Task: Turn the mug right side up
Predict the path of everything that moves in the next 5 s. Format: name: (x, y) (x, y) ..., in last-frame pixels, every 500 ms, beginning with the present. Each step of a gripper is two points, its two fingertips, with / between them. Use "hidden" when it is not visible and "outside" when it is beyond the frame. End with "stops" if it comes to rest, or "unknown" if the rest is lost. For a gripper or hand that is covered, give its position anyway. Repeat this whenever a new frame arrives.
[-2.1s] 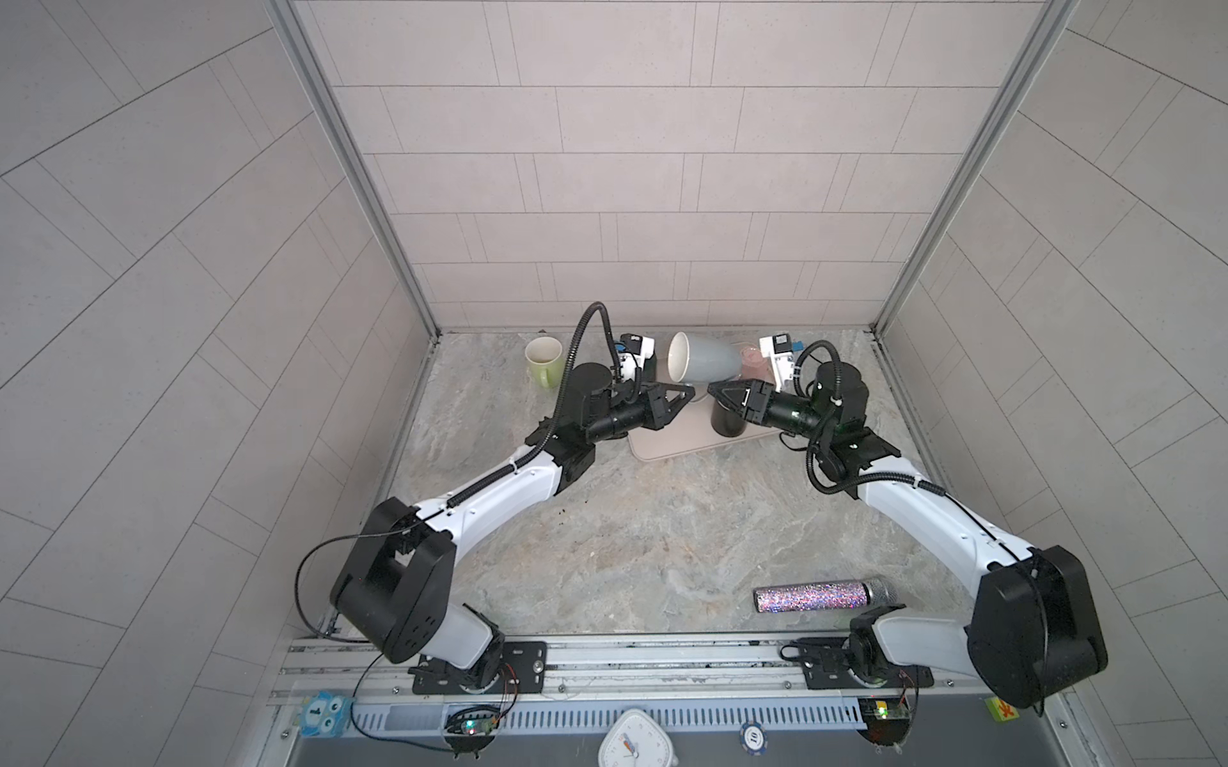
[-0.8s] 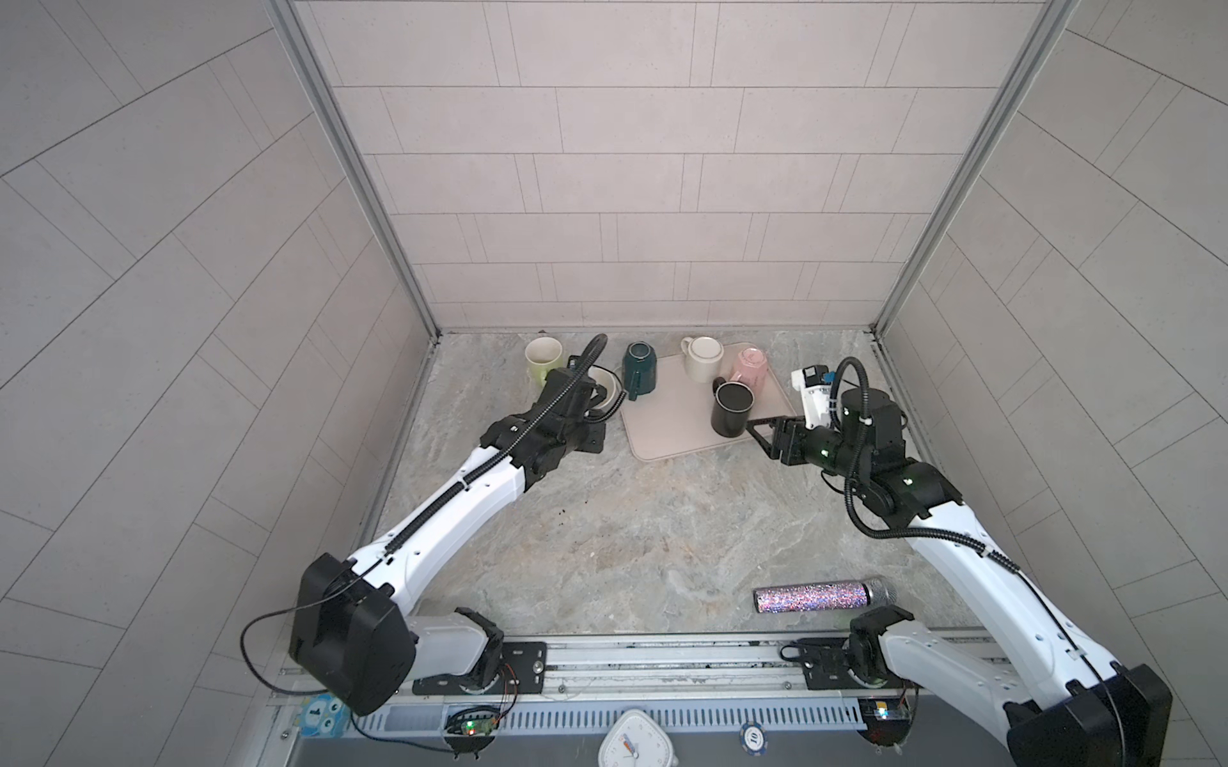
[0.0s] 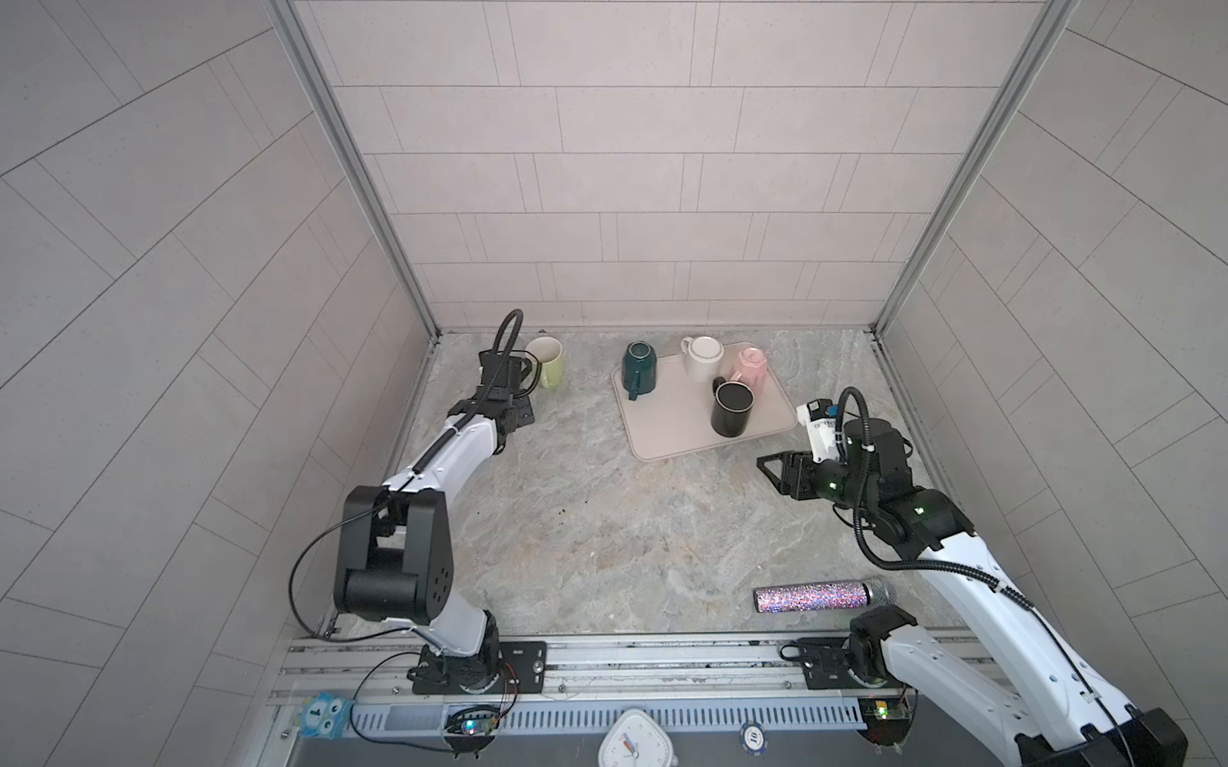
left gripper: (524, 397)/(516, 397) (518, 383)/(510, 383) (521, 387)/(509, 387) (525, 384)/(507, 385) (547, 379)/(526, 381) (606, 384)/(586, 384) (656, 387)/(637, 388) (653, 387)/(632, 389) (648, 391)/(628, 391) stops
right gripper: (756, 456)/(758, 466) (758, 462)/(760, 472) (759, 463)/(761, 473) (757, 467)/(759, 476) (757, 472)/(759, 482) (762, 484)/(764, 494) (766, 495)/(768, 505) stops

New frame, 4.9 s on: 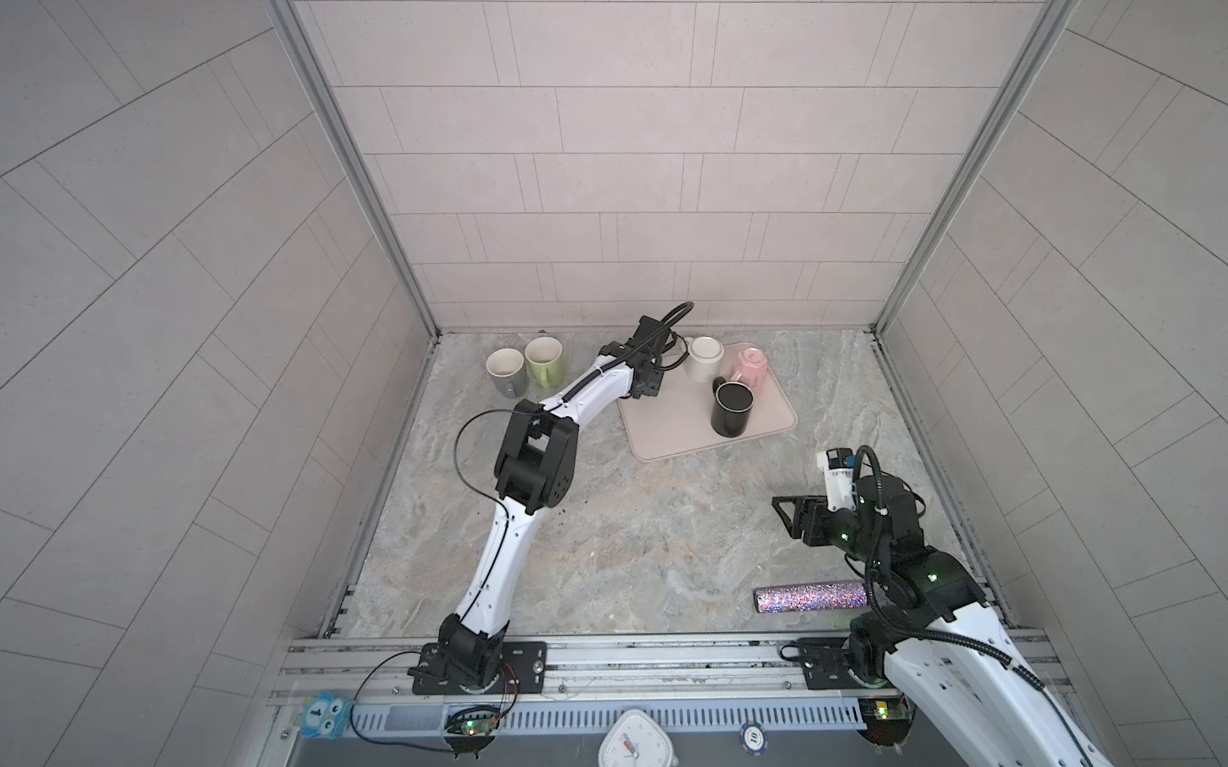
dark teal mug: hidden hidden (647, 380) (651, 384) (666, 389) (670, 393) (674, 393) (681, 389) (684, 386) stops
left gripper: (643, 395)/(633, 395) (643, 396)/(635, 396) (643, 399)/(635, 399) (645, 406)/(638, 406) (657, 413)/(651, 415) (661, 420)/(655, 421) (667, 420)/(661, 423) (673, 416)/(668, 421) (675, 412)/(671, 418) (677, 408)/(673, 413) (680, 403)/(676, 409)
right gripper: (771, 495)/(773, 506) (770, 495)/(772, 507) (767, 496)/(769, 508) (756, 496)/(758, 507) (737, 483)/(739, 494) (719, 475)/(721, 487) (702, 468)/(703, 478) (689, 451)/(691, 461) (683, 435)/(683, 445) (681, 424)/(680, 433) (681, 414)/(678, 422)

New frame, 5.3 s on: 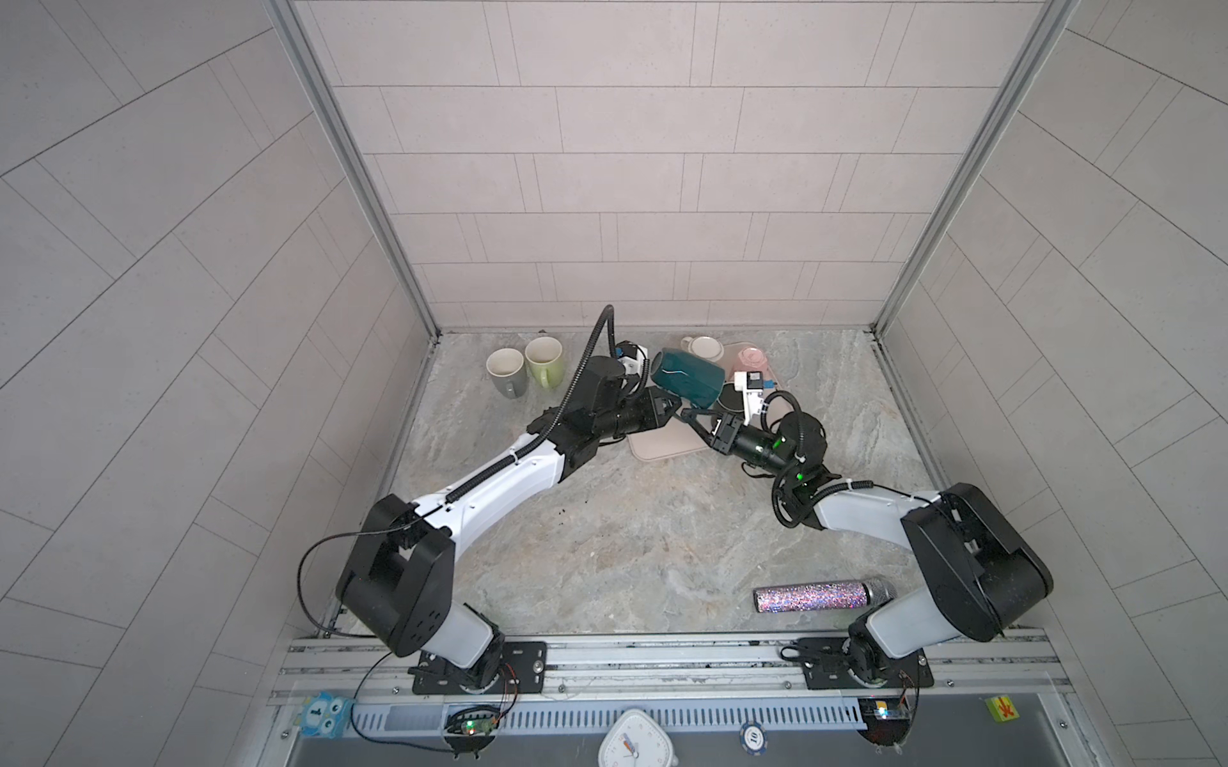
dark teal mug: (689, 378) (690, 375) (692, 371) (693, 368) (689, 368) (693, 368) (695, 386) (698, 431) (706, 481) stops
right gripper: (681, 408)/(677, 416) (686, 404)/(682, 412) (692, 400)/(686, 408) (697, 399)/(691, 407) (695, 399)/(689, 407) (698, 399)/(693, 405) (704, 411)/(700, 417) (708, 427)/(703, 433) (714, 431)/(708, 441) (706, 431)/(700, 441) (712, 447)/(702, 454)

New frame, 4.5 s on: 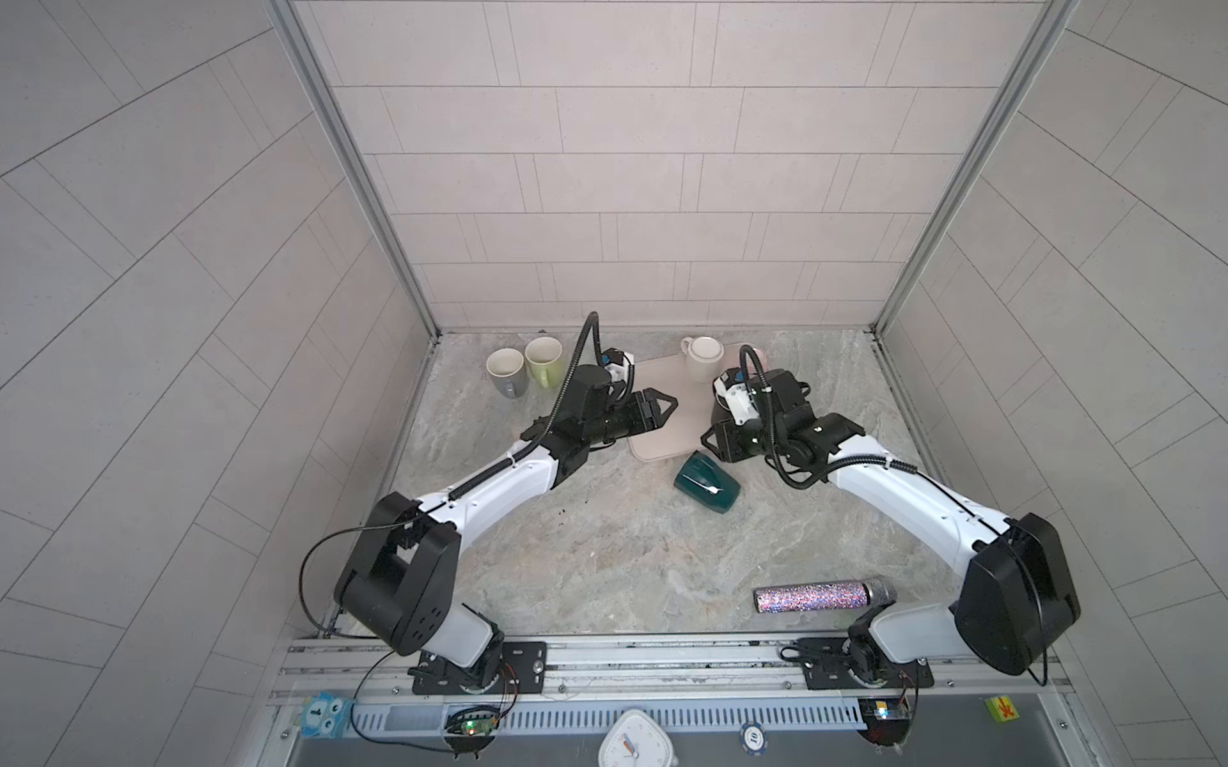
dark teal mug: (706, 481) (706, 481) (706, 481) (706, 481) (706, 483) (705, 484) (712, 484) (730, 481) (749, 478) (769, 474) (774, 478)
left gripper: (675, 397)/(677, 407) (666, 405)/(668, 414) (662, 409)/(662, 420) (658, 412)/(658, 424) (657, 414)/(658, 424) (656, 415)/(658, 425) (654, 417)/(656, 427) (649, 421)/(651, 431) (645, 426)/(646, 436) (640, 430)/(640, 442) (636, 433)/(635, 446)
right gripper: (706, 431)/(700, 441) (712, 447)/(702, 454) (712, 464)/(699, 461) (712, 477)/(697, 466) (709, 473)/(695, 463) (706, 471)/(697, 463) (713, 471)/(708, 466) (731, 479)/(725, 476) (749, 490)/(742, 489) (768, 502)/(760, 502) (770, 511)/(763, 511)

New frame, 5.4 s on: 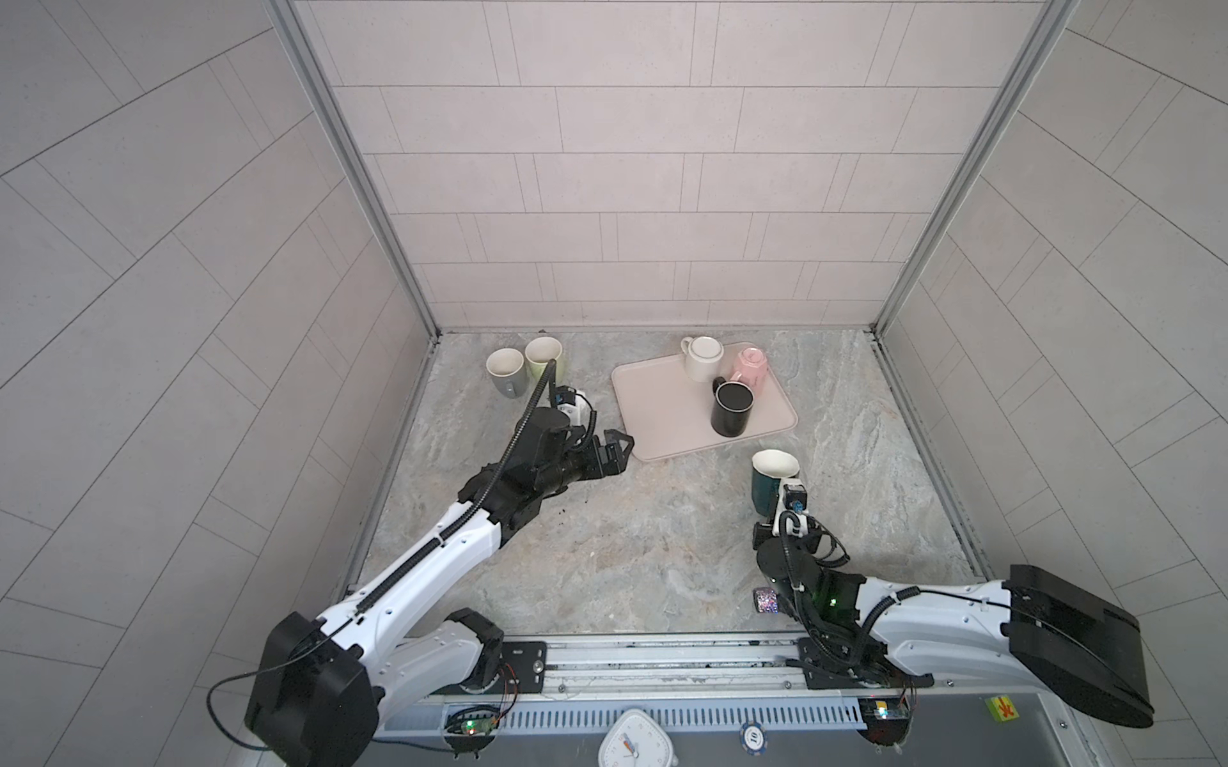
dark teal mug: (775, 483) (777, 483) (769, 477) (765, 487) (764, 490) (776, 475) (788, 465) (805, 459) (834, 453) (851, 454) (852, 454)
left gripper: (633, 435)/(631, 449) (633, 435)/(631, 449) (633, 436)/(631, 449) (631, 437)/(629, 451) (631, 437)/(629, 451) (631, 437)/(629, 451) (632, 437)/(630, 451) (636, 438)/(634, 452) (676, 438)/(673, 451) (721, 434)/(717, 448) (711, 437)/(706, 451)
right gripper: (769, 518)/(762, 518) (769, 518)/(762, 518) (765, 513)/(757, 513) (762, 511)/(754, 511) (762, 511)/(752, 512) (764, 497)/(751, 500) (767, 486)/(749, 491) (774, 474)/(751, 478) (806, 456)/(785, 456) (840, 454)/(821, 461) (845, 469)/(826, 475)

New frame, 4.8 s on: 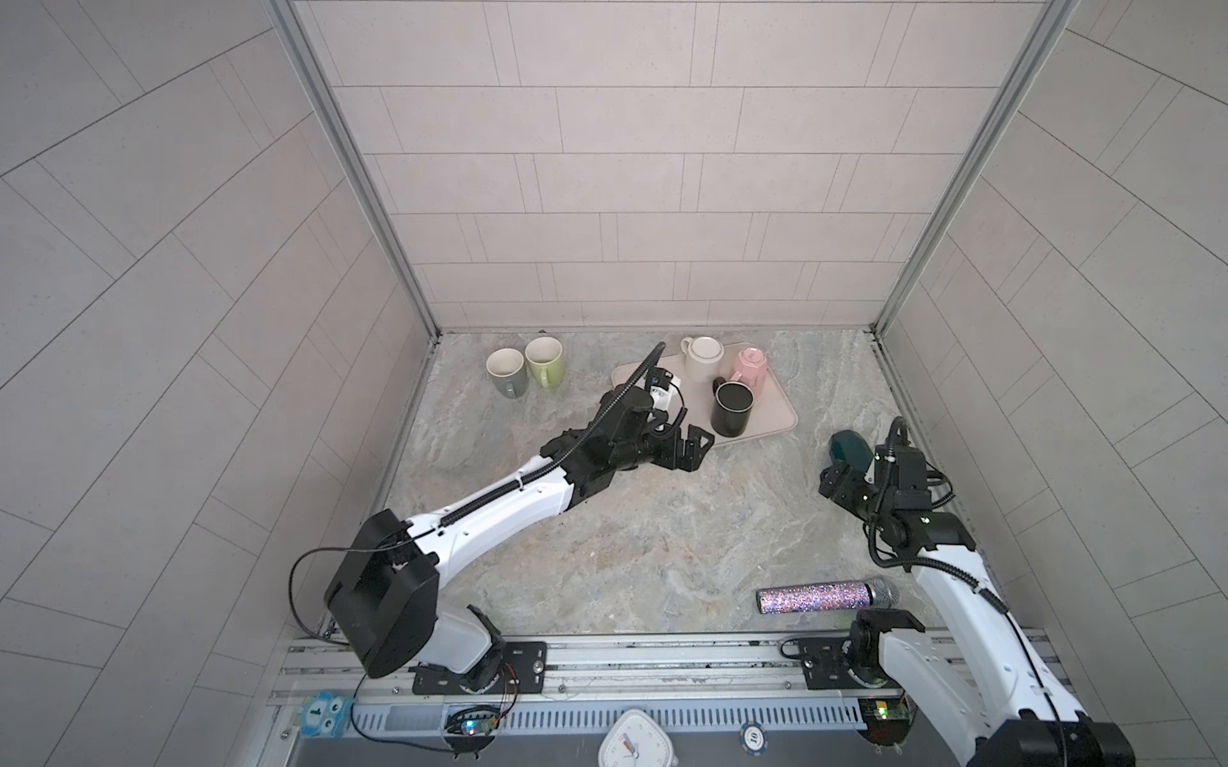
left gripper: (714, 435)/(710, 449) (707, 440)/(701, 454) (702, 443)/(696, 456) stops
right gripper: (842, 464)/(823, 472) (849, 472)/(830, 476) (852, 466)/(833, 473) (852, 461)/(833, 469) (850, 457)/(833, 465) (848, 451)/(836, 459) (848, 443)/(838, 451) (848, 430)/(838, 437) (838, 428)/(827, 439) (835, 423)/(823, 436) (831, 416)/(817, 430)

